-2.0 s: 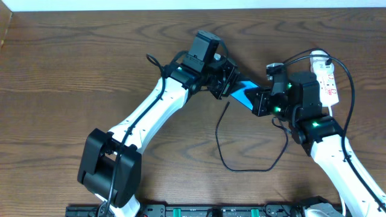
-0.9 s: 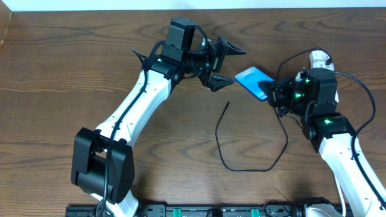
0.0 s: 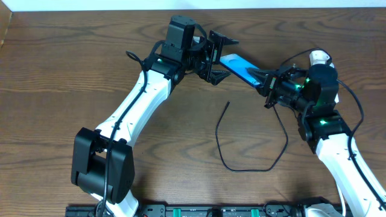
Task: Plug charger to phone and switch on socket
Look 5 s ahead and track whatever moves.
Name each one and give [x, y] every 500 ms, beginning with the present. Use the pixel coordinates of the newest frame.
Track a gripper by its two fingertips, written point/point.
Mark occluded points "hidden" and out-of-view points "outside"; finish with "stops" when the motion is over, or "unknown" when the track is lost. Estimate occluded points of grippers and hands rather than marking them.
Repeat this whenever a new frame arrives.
blue Galaxy smartphone: [243, 71] [242, 70] [242, 69] [242, 69] [241, 70] [227, 64] [195, 57] [175, 58] [169, 58] stops
robot's left gripper: [230, 70]/[237, 42] [235, 70]/[241, 47] [238, 69]/[243, 51] [239, 65]/[242, 55] [240, 60]/[241, 59] [237, 59]/[237, 57] [205, 47]/[205, 47] [180, 45]/[180, 44] stops
robot's right gripper: [247, 71]/[247, 71] [243, 70]/[243, 70] [245, 69]/[245, 69] [245, 69]/[245, 69] [243, 69]/[243, 69] [249, 53]/[241, 82] [252, 73]/[260, 91] [249, 82]/[263, 95] [227, 85]/[250, 99] [221, 100]/[242, 111] [221, 103]/[240, 113]

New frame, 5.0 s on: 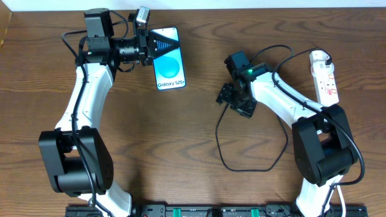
blue Galaxy smartphone: [168, 58] [168, 58] [168, 58] [168, 58] [168, 58] [167, 58] [168, 57] [166, 43] [164, 34] [167, 31] [172, 32]
black charger cable: [268, 118] [268, 118] [268, 118] [269, 118] [270, 119] [264, 115] [259, 113] [256, 109] [253, 105] stops
robot's left gripper: [178, 44]/[178, 44] [178, 44]/[178, 44] [178, 44]/[178, 44] [178, 44]/[178, 44] [178, 44]/[178, 44] [178, 45]/[178, 44] [177, 42]/[177, 42] [173, 25]/[173, 24] [169, 13]/[170, 13] [174, 13]/[175, 13] [177, 14]/[178, 14]
robot's right gripper: [221, 103]/[240, 113] [221, 104]/[238, 113] [223, 106]/[238, 113] [227, 108]/[232, 111] [229, 110]/[229, 110] [204, 96]/[204, 96] [193, 96]/[193, 96] [192, 93]/[192, 93] [187, 79]/[187, 79] [187, 76]/[187, 76] [186, 75]/[186, 75]

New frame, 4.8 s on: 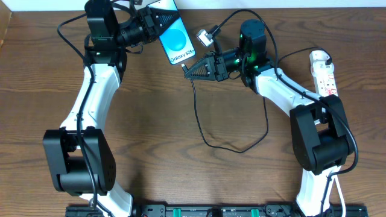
blue Galaxy smartphone: [171, 32] [172, 33] [168, 32] [164, 29] [162, 24] [163, 24] [162, 24] [164, 25] [167, 26] [170, 28] [172, 28]
black charger cable: [251, 103] [251, 103] [250, 102] [249, 101] [247, 98] stops
robot's left gripper: [177, 14]/[177, 14] [178, 16]/[179, 15] [173, 14]/[173, 13] [169, 11]/[169, 11] [165, 3]/[165, 2] [166, 4]/[166, 3] [167, 4]/[167, 4] [168, 5]/[168, 4] [170, 7]/[170, 7] [174, 10]/[175, 9] [180, 11]/[180, 10]
robot's right gripper: [187, 75]/[187, 75] [187, 74]/[187, 74] [187, 74]/[187, 74] [185, 69]/[185, 69] [184, 63]/[184, 63] [184, 62]/[184, 62] [184, 62]/[184, 62] [184, 62]/[184, 62] [184, 65]/[184, 65] [185, 67]/[185, 67] [185, 68]/[185, 68]

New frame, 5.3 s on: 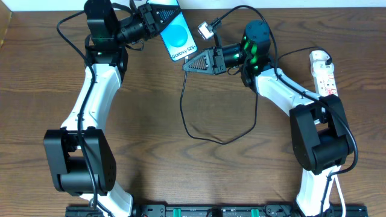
blue Galaxy smartphone: [173, 28] [169, 30] [167, 30] [167, 29] [167, 30] [167, 30] [167, 30] [167, 32] [156, 30] [136, 27] [137, 29]
black charger cable: [244, 98] [245, 99] [245, 100] [245, 99] [245, 99] [245, 99] [244, 99] [245, 100] [247, 102] [261, 110] [276, 114]
robot's left gripper: [179, 10]/[179, 9] [175, 11]/[175, 11] [175, 13]/[175, 13] [173, 9]/[173, 9] [174, 10]/[174, 10] [175, 12]/[175, 12] [174, 11]/[175, 11] [176, 15]/[176, 14] [164, 11]/[164, 11] [142, 10]/[142, 10] [143, 11]/[143, 11]
robot's right gripper: [185, 67]/[185, 67] [184, 67]/[184, 67] [185, 68]/[185, 68] [184, 65]/[184, 65] [183, 66]/[183, 66] [183, 68]/[183, 68] [182, 66]/[182, 66] [183, 65]/[183, 65] [185, 65]/[185, 65] [228, 94]/[228, 94] [247, 91]/[261, 97]

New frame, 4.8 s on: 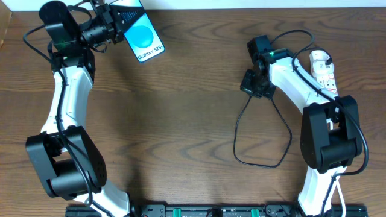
blue Galaxy smartphone: [137, 29] [137, 29] [138, 31] [138, 31] [138, 31] [138, 32] [137, 32] [137, 32] [134, 31] [129, 30] [130, 28]
black charger cable: [276, 114] [275, 115] [274, 115] [274, 115] [274, 115] [274, 115] [272, 113] [269, 112] [262, 110] [250, 104] [240, 98]
robot's left gripper: [143, 11]/[143, 11] [143, 11]/[143, 11] [144, 13]/[144, 12] [144, 13]/[144, 12] [144, 13]/[144, 13] [144, 14]/[144, 13] [144, 14]/[144, 13] [144, 14]/[144, 13] [136, 13]/[136, 13] [133, 11]/[133, 10] [136, 9]/[136, 9]
robot's right gripper: [252, 93]/[253, 93] [240, 93]/[257, 101] [235, 94]/[252, 103] [235, 97]/[248, 104] [241, 97]/[248, 101] [243, 103]/[243, 103] [236, 94]/[243, 97] [239, 93]/[239, 93] [194, 88]/[194, 88] [181, 82]/[181, 82] [166, 70]/[166, 70]

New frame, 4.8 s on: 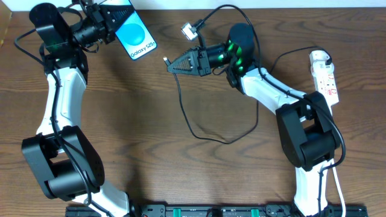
blue Galaxy smartphone: [128, 28] [131, 27] [134, 27] [135, 28] [137, 28] [136, 28] [137, 28] [140, 28] [142, 29] stops
black charger cable: [241, 98] [238, 98] [235, 98] stops
robot's left gripper: [133, 9]/[133, 9] [137, 9]/[136, 8] [139, 9]/[139, 8] [140, 9]/[140, 9] [142, 10]/[142, 9] [142, 10]/[142, 9] [142, 9]/[142, 9] [148, 9]/[148, 9] [148, 10]/[148, 10] [149, 14]/[149, 13] [149, 13]/[149, 13]
robot's right gripper: [169, 69]/[169, 69] [164, 68]/[164, 68] [158, 72]/[158, 72] [157, 70]/[157, 70] [158, 68]/[158, 68] [158, 68]/[158, 68] [160, 65]/[160, 65] [161, 68]/[161, 68] stops

